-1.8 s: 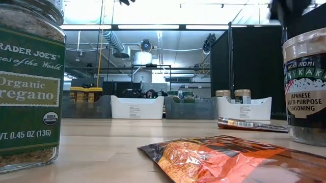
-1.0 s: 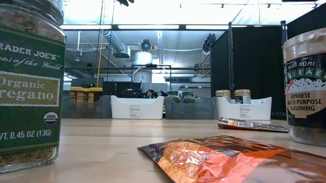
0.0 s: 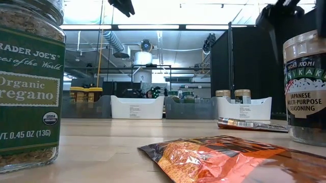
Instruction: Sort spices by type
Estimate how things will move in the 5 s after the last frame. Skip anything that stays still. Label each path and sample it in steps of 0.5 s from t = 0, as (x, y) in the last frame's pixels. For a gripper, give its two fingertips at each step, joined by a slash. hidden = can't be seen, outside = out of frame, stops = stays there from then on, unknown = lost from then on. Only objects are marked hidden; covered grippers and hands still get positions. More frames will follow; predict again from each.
furikake seasoning jar with tan lid: (309, 87) (307, 88) (301, 88) (271, 58) (258, 55) (243, 71) (247, 76) (250, 81) (254, 86) (255, 93) (257, 100)
robot's right gripper: outside/(284, 63) outside/(293, 85) (316, 79)/(290, 85) (269, 50)/(265, 55) (252, 54)/(261, 50) (238, 69)/(246, 65) (241, 80)/(249, 75) (239, 81)/(248, 77) (250, 82)/(259, 77) (250, 88)/(261, 85) (251, 99)/(261, 96)

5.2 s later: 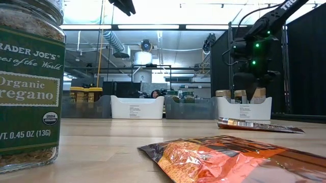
orange and brown seasoning packet: (259, 126) (259, 126) (259, 126) (259, 126) (259, 126) (259, 126) (259, 126) (260, 123) (251, 112) (202, 86) (151, 74)
robot's left gripper: (130, 15)/(134, 14) (130, 16)/(135, 14) (129, 16)/(133, 15) (129, 16)/(133, 15) (128, 17)/(133, 15) (128, 17)/(133, 15) (129, 16)/(133, 15) (127, 18)/(132, 16) (127, 18)/(132, 16) (126, 18)/(130, 17) (122, 17)/(127, 18)
robot's right gripper: (251, 99)/(261, 97) (249, 97)/(261, 97) (246, 97)/(262, 96) (245, 83)/(257, 83) (245, 77)/(258, 76) (220, 53)/(227, 60) (232, 74)/(233, 81) (235, 130)/(234, 125) (235, 128)/(238, 123) (179, 91)/(181, 91) (142, 65)/(144, 66)

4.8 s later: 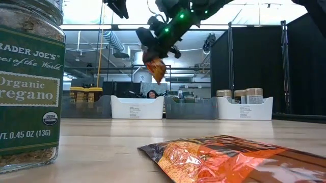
orange and brown seasoning packet: (155, 67) (146, 84) hidden hidden hidden hidden hidden hidden hidden hidden hidden
orange and brown seasoning packet: (237, 161) (237, 161) (237, 161) (237, 161) (237, 161) (237, 161) (235, 160) (231, 154) (213, 137) (182, 109) (153, 76)
robot's left gripper: (123, 18)/(128, 18) (121, 18)/(126, 18) (120, 18)/(123, 19) (119, 14)/(123, 15) (120, 13)/(125, 14) (121, 13)/(125, 14) (121, 13)/(125, 14) (120, 13)/(125, 14) (120, 13)/(125, 14) (122, 12)/(126, 13) (114, 12)/(120, 16)
robot's right gripper: (146, 62)/(148, 62) (137, 73)/(141, 74) (137, 49)/(141, 57) (199, 19)/(192, 39) outside/(205, 38) outside/(212, 50) outside/(216, 107) outside (204, 177)/(201, 162) (176, 102)/(177, 100) (140, 67)/(141, 67)

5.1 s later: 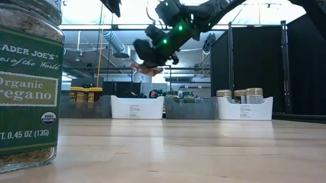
orange and brown seasoning packet: (148, 69) (151, 73) (136, 96) (135, 104) stops
oregano jar with green label: (31, 85) (31, 85) (31, 85) (31, 85) (31, 85) (31, 85) (30, 85) (28, 85) (51, 77) (112, 64) (161, 65)
robot's right gripper: (143, 67)/(144, 67) (148, 71)/(149, 71) (138, 68)/(142, 69) (126, 50)/(130, 57) (112, 25)/(105, 34) outside outside outside outside/(5, 40) (107, 43)/(113, 54) (151, 49)/(156, 53)

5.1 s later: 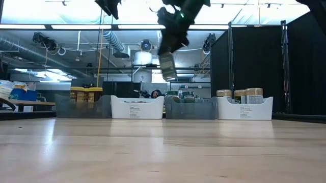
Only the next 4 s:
oregano jar with green label: (167, 66) (197, 88) (201, 101) (202, 104) stops
robot's left gripper: (110, 15)/(117, 19) (111, 16)/(119, 18) (120, 17)/(128, 15) (126, 21)/(133, 19) outside outside (99, 37)/(89, 16) (99, 43)/(90, 22) (99, 43)/(90, 22)
robot's right gripper: (158, 53)/(163, 55) (190, 76)/(196, 76) (195, 90)/(200, 90) (189, 79)/(197, 82) outside/(254, 4) outside (254, 22)/(246, 41) (254, 29)/(246, 47) (254, 28)/(245, 47)

